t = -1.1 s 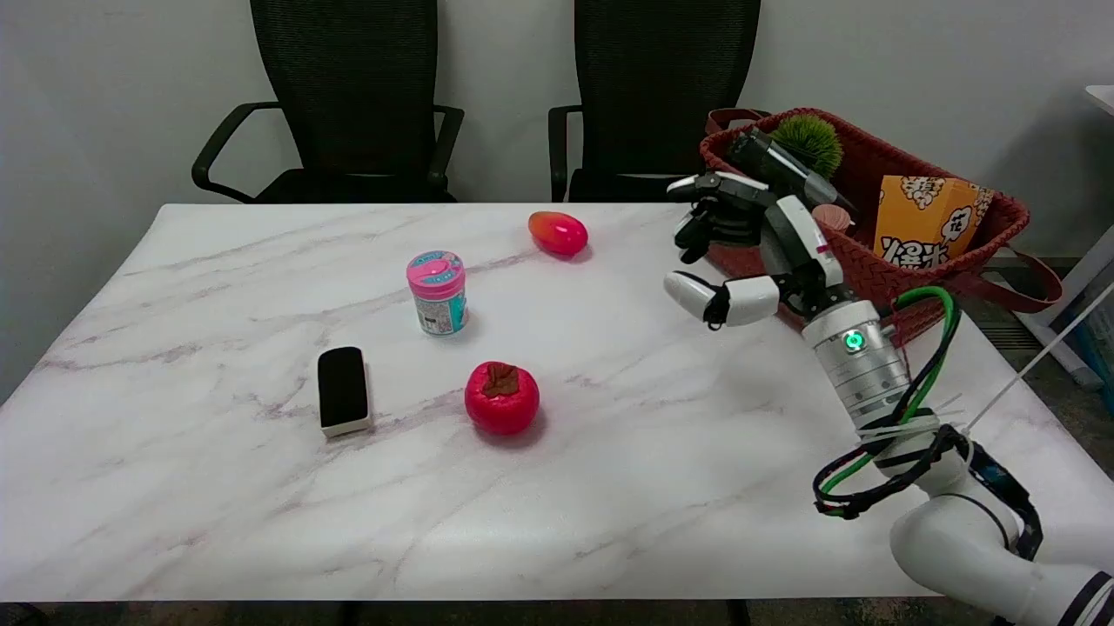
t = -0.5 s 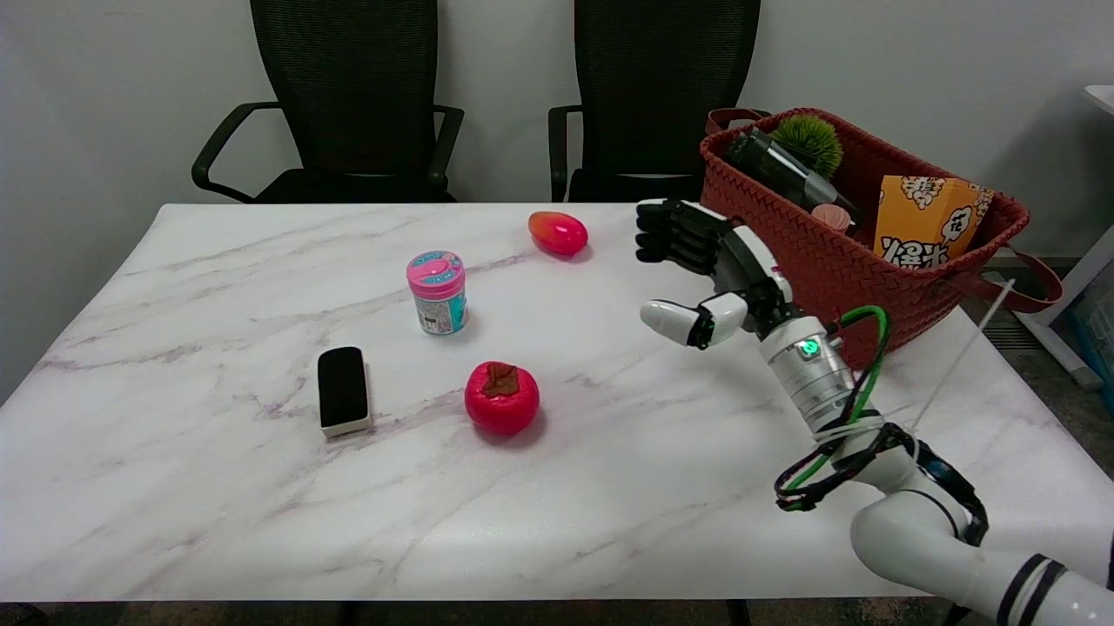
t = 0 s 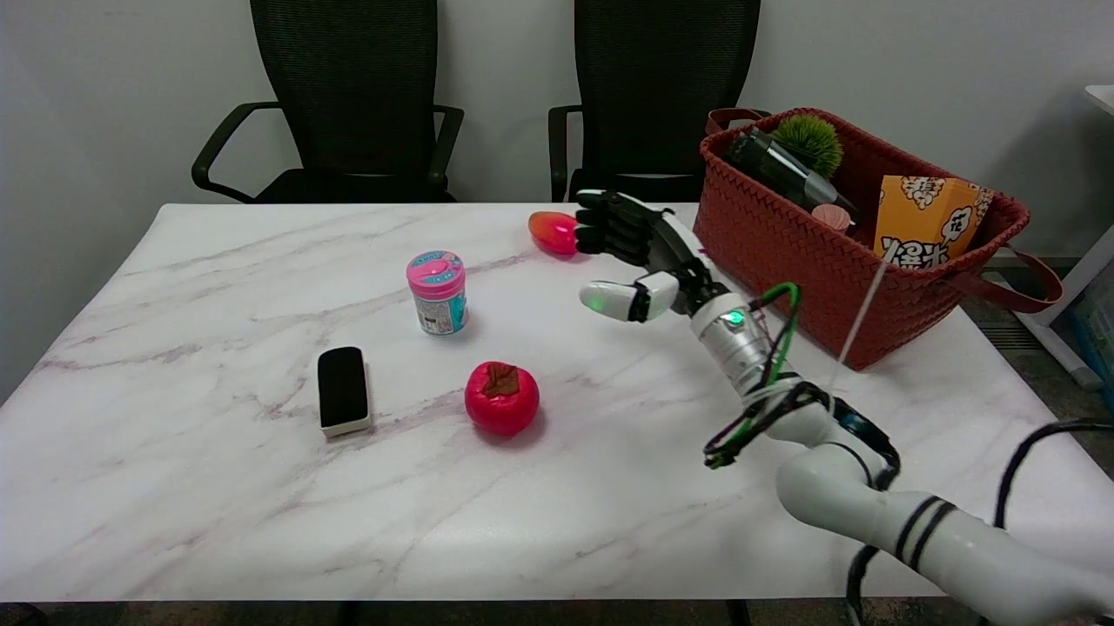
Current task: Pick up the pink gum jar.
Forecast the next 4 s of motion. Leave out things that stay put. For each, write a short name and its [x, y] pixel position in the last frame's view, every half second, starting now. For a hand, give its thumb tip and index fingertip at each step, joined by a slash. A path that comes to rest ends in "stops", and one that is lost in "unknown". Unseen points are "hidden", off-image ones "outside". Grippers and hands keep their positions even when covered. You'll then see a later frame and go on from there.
black and white robot hand: [583, 296]/[574, 197] [532, 291]/[525, 201] [503, 293]/[498, 207] [460, 306]/[463, 227] [429, 318]/[436, 244] [422, 326]/[426, 253] [414, 334]/[416, 263] [416, 332]/[421, 273] [417, 323]/[423, 274]

